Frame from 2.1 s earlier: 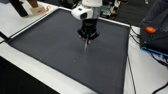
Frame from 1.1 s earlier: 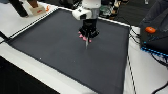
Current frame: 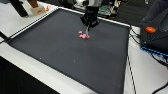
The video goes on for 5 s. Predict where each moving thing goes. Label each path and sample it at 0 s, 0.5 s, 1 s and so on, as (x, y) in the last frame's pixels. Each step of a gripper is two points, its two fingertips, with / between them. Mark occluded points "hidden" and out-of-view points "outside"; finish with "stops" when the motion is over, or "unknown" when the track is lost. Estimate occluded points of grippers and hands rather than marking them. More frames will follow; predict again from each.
white dough scraper: (87, 30) (89, 22) (90, 14) (94, 8) (98, 12) (100, 20) (99, 28) (97, 33) (96, 36) (95, 37) (91, 38)
gripper: (88, 31)/(88, 31) (88, 22)/(88, 22) (90, 15)/(91, 15) (94, 8)/(94, 8) (97, 11)/(97, 11) (99, 20)/(100, 20) (98, 28)/(98, 28) (95, 34)/(96, 34) (95, 36)/(95, 36) (94, 37)/(94, 37) (90, 37)/(90, 37)

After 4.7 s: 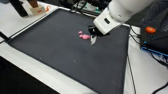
white dough scraper: (94, 38) (89, 38) (83, 37) (79, 33) (77, 28) (76, 23) (77, 22) (78, 21) (79, 22) (80, 24) (81, 25)
gripper: (92, 37)/(93, 37) (88, 37)/(89, 37) (83, 37)/(83, 37) (79, 33)/(80, 33) (77, 27)/(77, 27) (75, 24)/(76, 24) (76, 22)/(76, 23) (77, 23)/(77, 23) (78, 23)/(78, 23) (79, 24)/(80, 24) (80, 26)/(81, 26)

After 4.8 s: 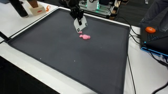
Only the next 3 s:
white dough scraper: (81, 24) (82, 26) (83, 28) (84, 30) (89, 33) (91, 34) (93, 35)
gripper: (80, 25)/(81, 25) (80, 26)/(81, 26) (81, 25)/(82, 26) (84, 29)/(85, 29) (88, 32)/(89, 32) (92, 33)/(93, 33) (93, 33)/(94, 33)

